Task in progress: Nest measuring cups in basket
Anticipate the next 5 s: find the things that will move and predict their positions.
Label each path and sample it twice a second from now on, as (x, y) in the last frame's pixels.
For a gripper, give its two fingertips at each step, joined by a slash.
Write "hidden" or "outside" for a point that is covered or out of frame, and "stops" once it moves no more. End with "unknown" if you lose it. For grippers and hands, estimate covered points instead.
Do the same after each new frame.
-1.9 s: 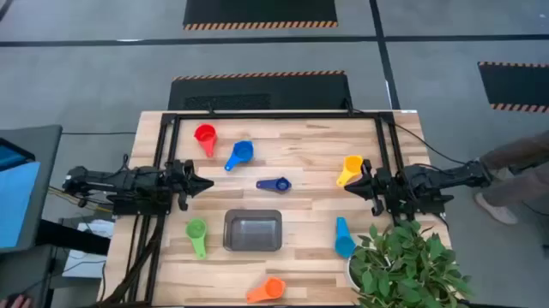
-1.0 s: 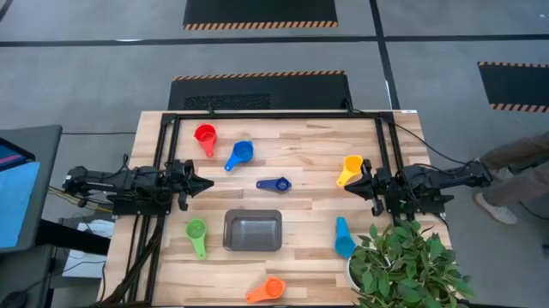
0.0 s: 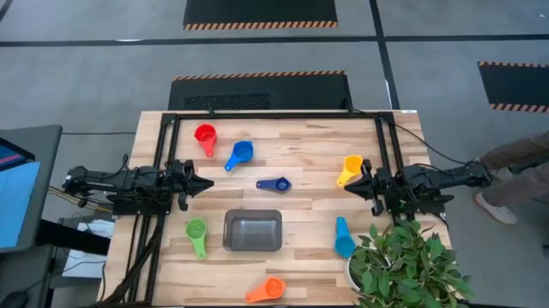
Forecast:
robot's left gripper: (214, 184)/(214, 185) (214, 181)/(214, 182) (210, 163)/(210, 163) (210, 162)/(210, 163) (201, 148)/(201, 148) (176, 116)/(176, 117) (202, 122)/(202, 123) (214, 111)/(214, 111) (213, 120)/(213, 120) (215, 129)/(215, 129) (215, 129)/(216, 130)
robot's right gripper: (344, 189)/(344, 187) (347, 185)/(346, 184) (354, 179)/(354, 177) (378, 163)/(377, 162) (380, 146)/(380, 145) (381, 141)/(381, 140) (380, 140)/(380, 139) (371, 146)/(371, 145) (371, 146)/(371, 145) (369, 149)/(369, 148) (365, 153)/(365, 150)

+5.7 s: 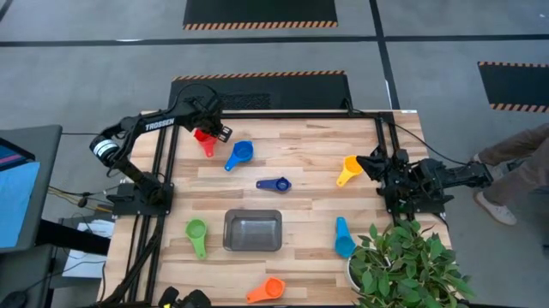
red measuring cup: (206, 139) (206, 139) (206, 139) (206, 139) (206, 139) (208, 140) (214, 139) (228, 140) (237, 175) (252, 207) (252, 214)
robot's left gripper: (214, 129)/(218, 131) (214, 129)/(218, 131) (212, 129)/(216, 131) (209, 129)/(216, 132) (214, 140)/(222, 143) (221, 142)/(222, 142) (226, 141)/(226, 141) (244, 141)/(244, 141) (252, 183)/(252, 183) (274, 217)/(274, 217) (280, 228)/(280, 228)

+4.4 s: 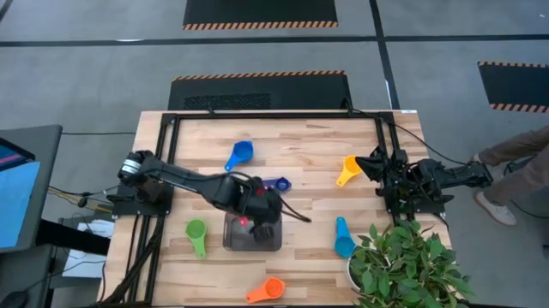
red measuring cup: (252, 205) (252, 213) (252, 220) (251, 227) (251, 231) stops
robot's left gripper: (271, 213)/(271, 213) (279, 227)/(279, 227) (280, 229)/(280, 229) (264, 236)/(264, 236) (260, 241)/(260, 241) (259, 239)/(260, 245) (259, 214)/(259, 220) (257, 170)/(258, 176) (245, 150)/(247, 155) (255, 144)/(258, 148) (250, 141)/(254, 145)
robot's right gripper: (356, 159)/(356, 157) (356, 164)/(355, 162) (355, 168)/(354, 165) (356, 172)/(355, 170) (358, 176)/(356, 173) (358, 176)/(356, 173) (358, 175)/(356, 173) (364, 176)/(362, 174) (366, 175)/(364, 172) (364, 168)/(363, 166) (363, 169)/(362, 167)

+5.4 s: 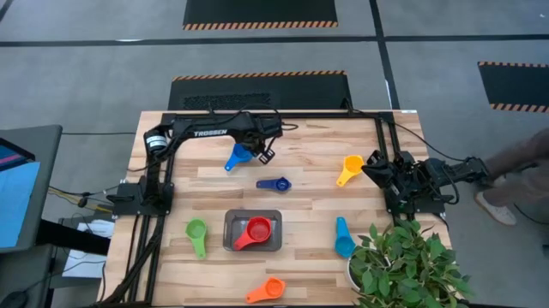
royal blue measuring cup: (240, 154) (240, 154) (240, 154) (240, 154) (241, 155) (240, 154) (241, 170) (245, 220) (253, 231) (254, 235) (256, 237)
robot's left gripper: (251, 146)/(254, 149) (249, 151)/(253, 155) (247, 151)/(256, 157) (248, 152)/(256, 160) (247, 156)/(255, 163) (251, 161)/(251, 161) (268, 173)/(268, 173) (264, 226)/(264, 226) (271, 236)/(271, 236) (267, 236)/(267, 236) (264, 235)/(269, 239)

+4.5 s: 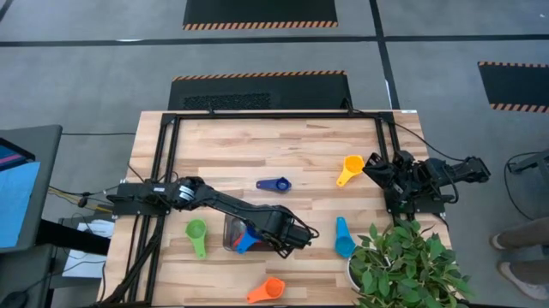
robot's left gripper: (267, 236)/(267, 236) (264, 235)/(269, 239) (260, 234)/(266, 239) (265, 232)/(271, 237) (263, 237)/(269, 242) (269, 236)/(273, 240) (292, 172)/(295, 175) (250, 146)/(252, 149) (229, 141)/(231, 144) (241, 145)/(243, 147) (238, 146)/(240, 149)
robot's right gripper: (365, 170)/(363, 168) (364, 171)/(362, 169) (364, 171)/(362, 168) (365, 174)/(363, 171) (365, 174)/(363, 172) (365, 175)/(363, 173) (385, 173)/(382, 171) (362, 155)/(361, 152) (331, 148)/(332, 147) (346, 158)/(348, 158) (337, 160)/(340, 159)

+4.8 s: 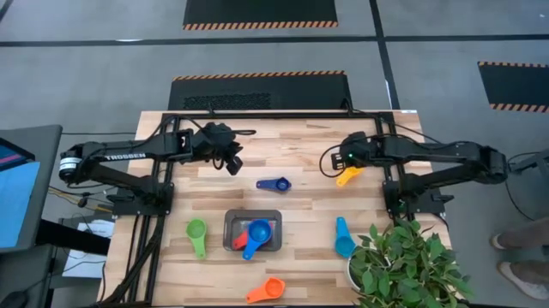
yellow measuring cup: (351, 169) (351, 169) (350, 170) (349, 170) (349, 170) (348, 170) (328, 167) (295, 167) (276, 180) (260, 187) (254, 195)
robot's left gripper: (240, 145)/(242, 148) (238, 148)/(239, 151) (238, 154)/(240, 157) (239, 158)/(240, 160) (238, 158)/(240, 161) (239, 159)/(240, 162) (239, 160)/(240, 162) (233, 152)/(235, 154) (231, 154)/(232, 157) stops
robot's right gripper: (342, 158)/(345, 157) (336, 160)/(339, 159) (337, 160)/(339, 160) (341, 162)/(350, 162) (336, 165)/(347, 165) (338, 169)/(343, 169) (313, 158)/(313, 158) (281, 165)/(281, 165) (266, 180)/(266, 180) (244, 190)/(244, 190) (246, 204)/(246, 204)

